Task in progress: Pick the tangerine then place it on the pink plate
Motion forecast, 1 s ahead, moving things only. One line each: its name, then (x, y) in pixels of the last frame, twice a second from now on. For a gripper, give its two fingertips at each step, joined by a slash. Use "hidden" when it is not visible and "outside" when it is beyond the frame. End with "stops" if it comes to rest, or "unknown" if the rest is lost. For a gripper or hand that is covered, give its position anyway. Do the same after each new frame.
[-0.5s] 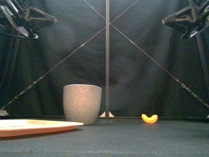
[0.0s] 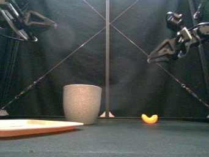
robot's left gripper: (53, 24)/(53, 24) (53, 27)/(53, 27) (51, 32)/(51, 32)
robot's right gripper: (150, 54)/(149, 60) (145, 86)/(145, 88) (146, 112)/(144, 109)

